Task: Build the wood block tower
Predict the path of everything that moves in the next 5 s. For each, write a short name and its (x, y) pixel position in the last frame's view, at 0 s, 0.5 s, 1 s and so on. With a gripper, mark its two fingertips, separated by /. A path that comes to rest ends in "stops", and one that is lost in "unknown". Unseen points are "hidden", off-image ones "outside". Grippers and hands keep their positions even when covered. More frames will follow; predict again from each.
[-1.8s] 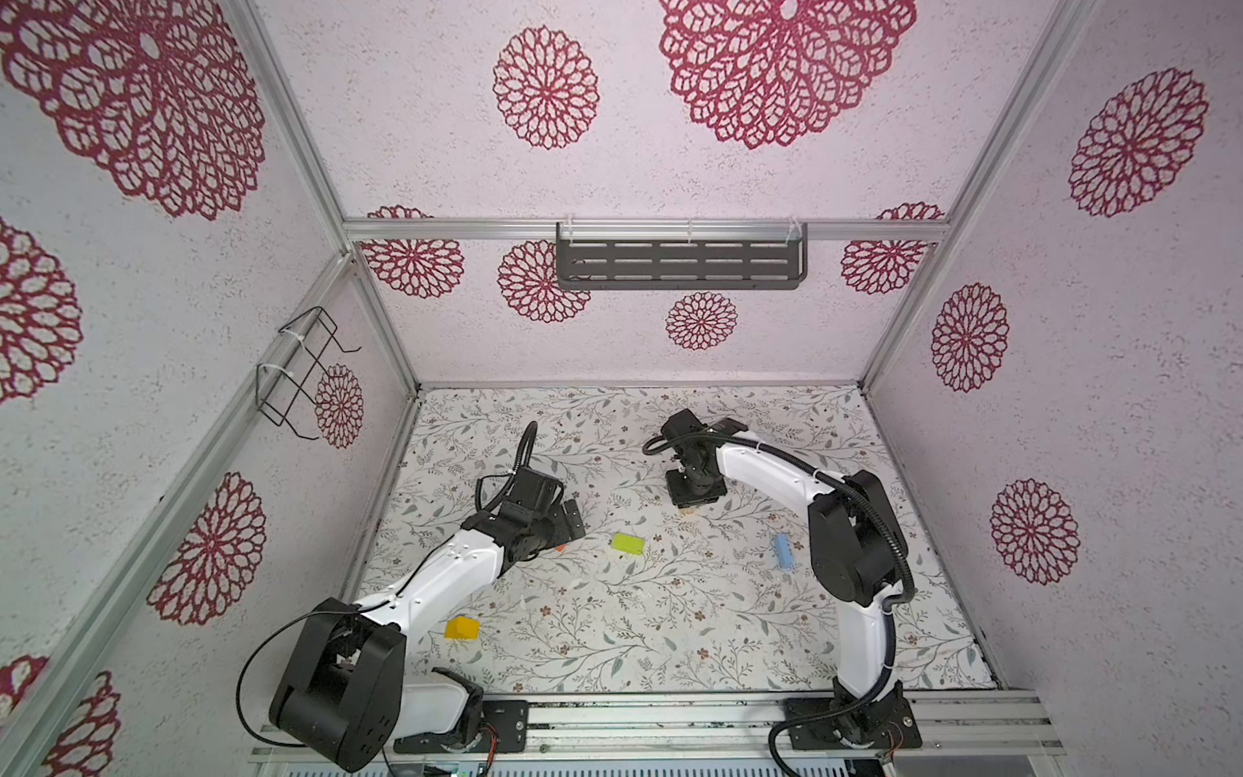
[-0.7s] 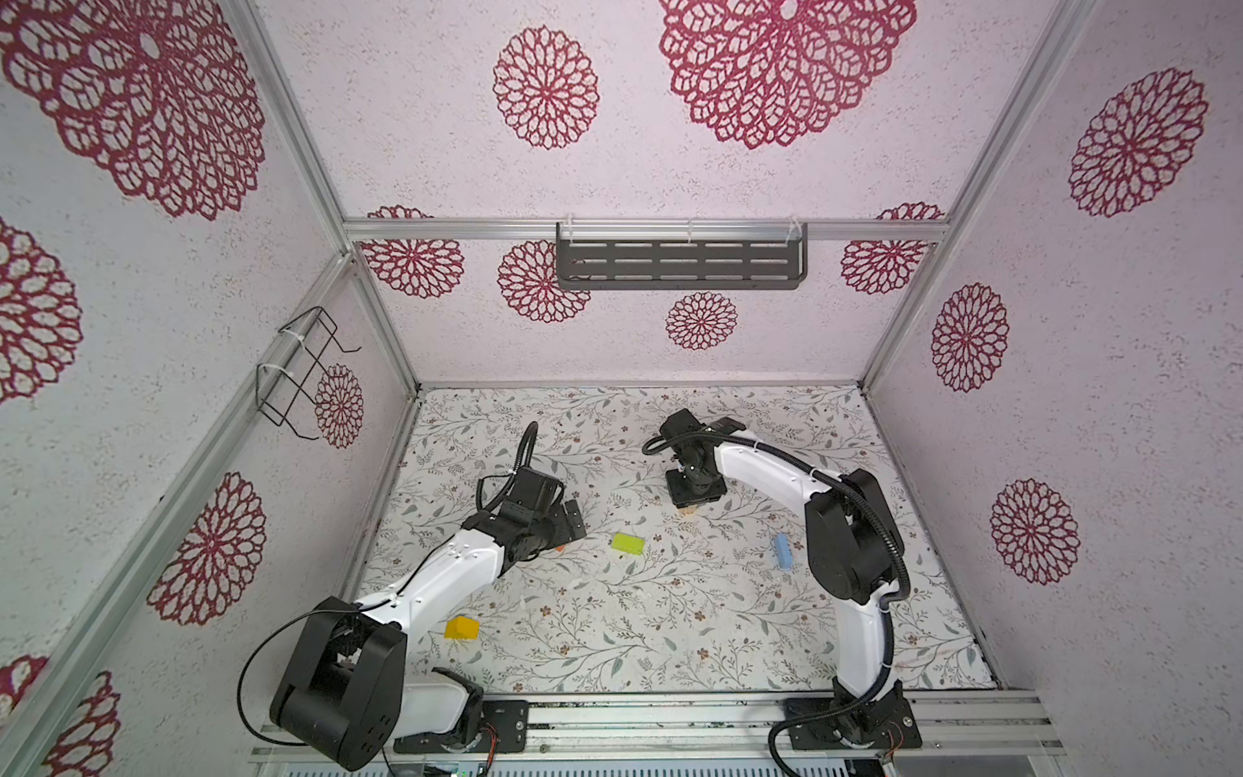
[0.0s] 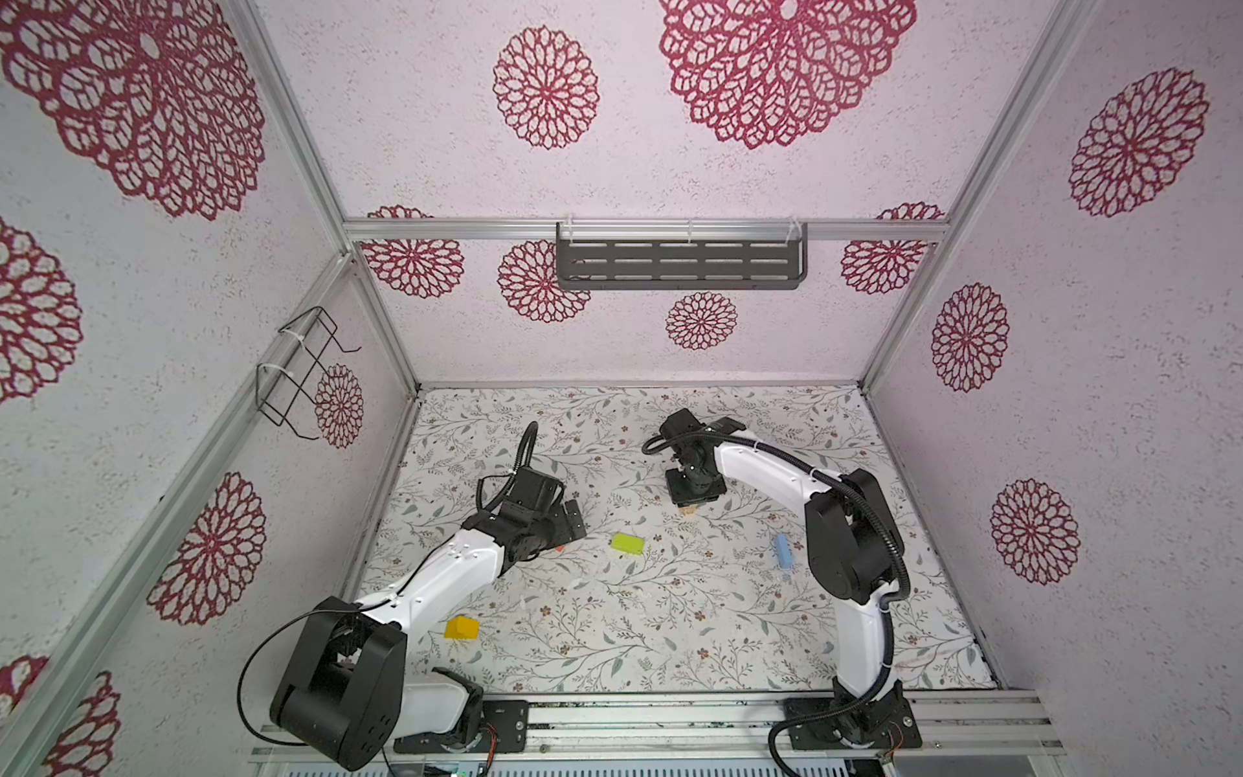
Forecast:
blue block: (785, 552) (785, 552) (785, 552) (785, 552) (785, 552) hidden hidden hidden hidden (757, 524) (752, 528)
robot's left gripper: (534, 536)/(579, 520) (534, 536)/(579, 520) (535, 536)/(580, 520) (535, 537)/(580, 520) (535, 538)/(580, 522) (557, 523)/(606, 513) (569, 531)/(620, 524) (569, 532)/(620, 526) (566, 533)/(616, 527) stops
robot's right gripper: (680, 501)/(695, 498) (679, 497)/(694, 494) (679, 496)/(695, 493) (679, 498)/(695, 495) (674, 496)/(700, 490) (736, 510)/(758, 509) (778, 562)/(800, 565) (775, 556)/(793, 559) (772, 546)/(781, 548) (752, 520)/(759, 521) (724, 530)/(732, 532)

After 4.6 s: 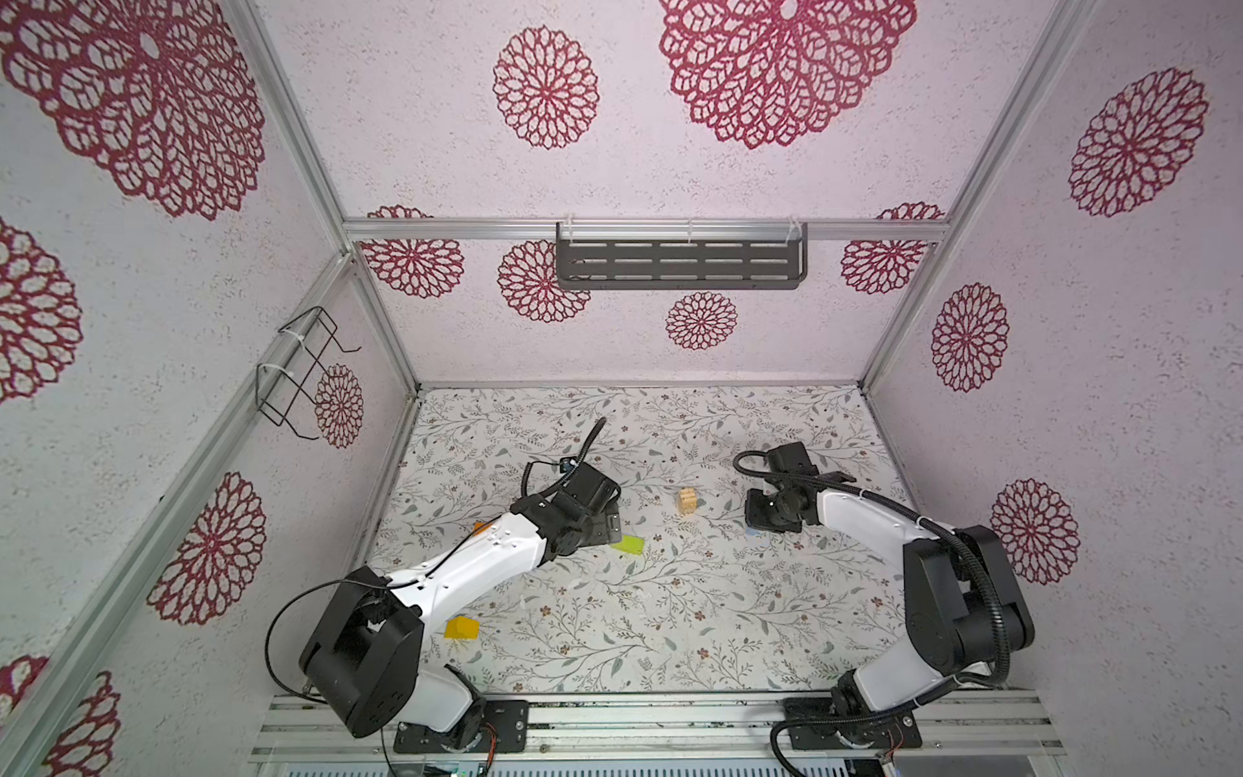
blue block: (757, 524) (751, 529) (745, 533) (740, 536) (740, 536) (740, 536) (740, 536) (735, 527) (724, 501) (705, 496) (693, 493)
robot's left gripper: (560, 528)/(610, 521) (558, 530)/(608, 523) (557, 531)/(607, 524) (555, 533)/(605, 525) (551, 536)/(601, 528) (549, 537)/(598, 528) (545, 542)/(594, 532) (540, 548)/(589, 537) stops
robot's right gripper: (746, 519)/(754, 520) (722, 531)/(733, 533) (728, 534)/(744, 536) (737, 521)/(759, 523) (729, 527)/(754, 527) (730, 531)/(753, 531) (731, 534)/(747, 534) (729, 525)/(743, 525) (717, 501)/(731, 500) (691, 491)/(705, 490) (683, 496)/(696, 494)

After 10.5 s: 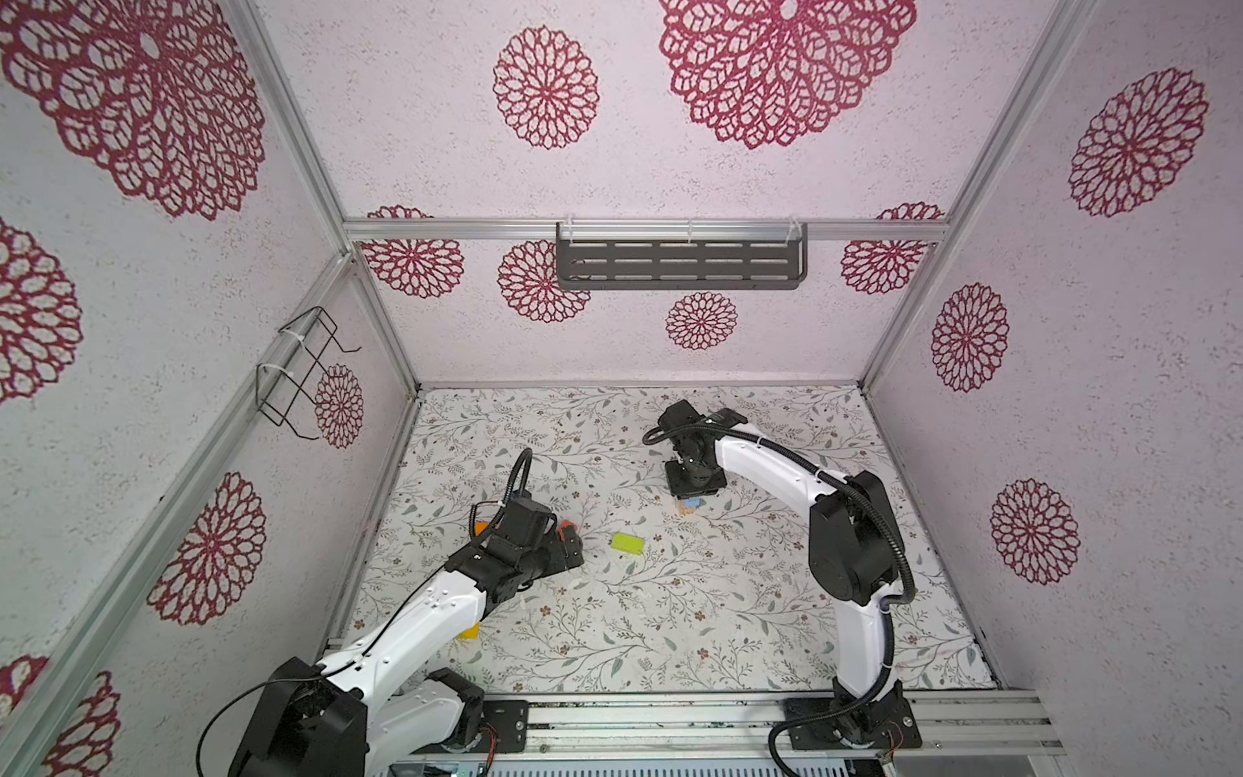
robot's left gripper: (535, 558)/(580, 543) (535, 558)/(580, 543) (535, 558)/(580, 543) (538, 550)/(584, 535) (569, 546)/(609, 543) (584, 546)/(611, 545) (601, 539)/(625, 537) (611, 541)/(649, 540) stops
robot's right gripper: (680, 494)/(694, 491) (680, 498)/(696, 495) (678, 498)/(698, 495) (681, 468)/(713, 464) (727, 492)/(765, 491) (734, 509)/(765, 508) (733, 513)/(762, 512) (732, 515)/(765, 514) (733, 523)/(770, 521) stops

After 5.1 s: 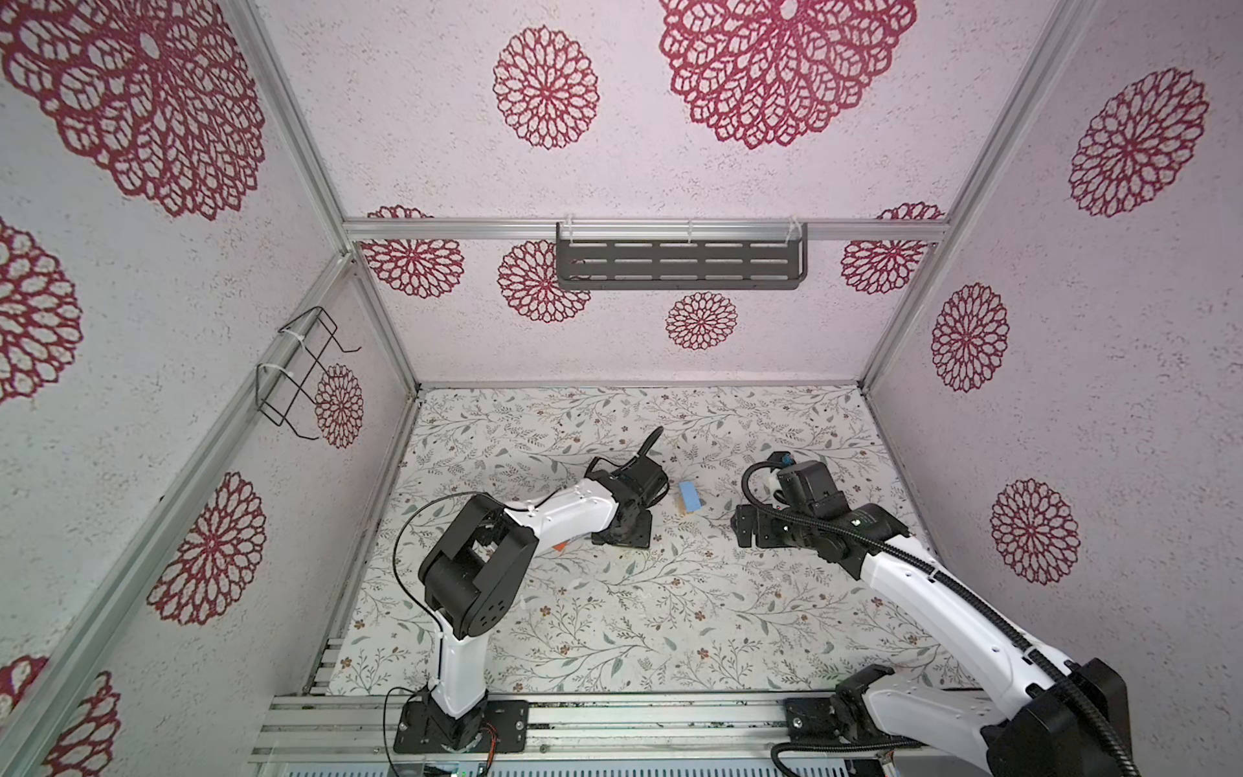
robot's left gripper: (610, 536)/(640, 539) (621, 495)/(653, 497) (644, 473)/(676, 472) (667, 473)/(699, 472) (673, 479)/(704, 477) stops
robot's right gripper: (733, 523)/(781, 522) (756, 519)/(804, 527) (770, 511)/(816, 528) stops

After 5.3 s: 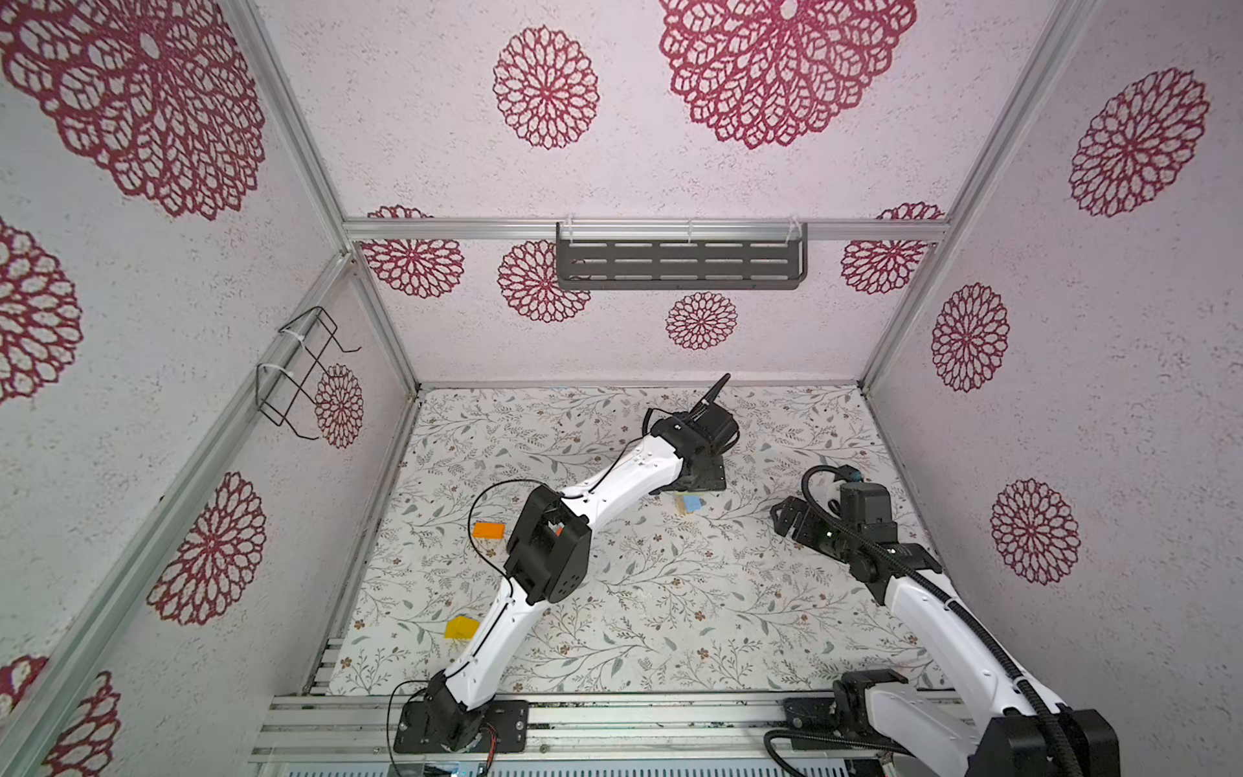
robot's left gripper: (663, 483)/(711, 480) (604, 480)/(656, 474) (516, 518)/(565, 499) (464, 543)/(509, 511) (434, 560)/(481, 522) (434, 556)/(481, 520) (441, 547)/(487, 512) (439, 550)/(485, 515) (436, 556)/(483, 520) (437, 556)/(485, 521) (458, 542)/(502, 509)
robot's right gripper: (772, 511)/(814, 529) (761, 504)/(804, 516) (676, 483)/(719, 478) (587, 490)/(624, 472) (553, 528)/(587, 504) (544, 538)/(575, 513) (549, 547)/(580, 522) (552, 547)/(579, 522) (550, 545)/(571, 525) (558, 542)/(579, 523) (588, 503)/(613, 488)

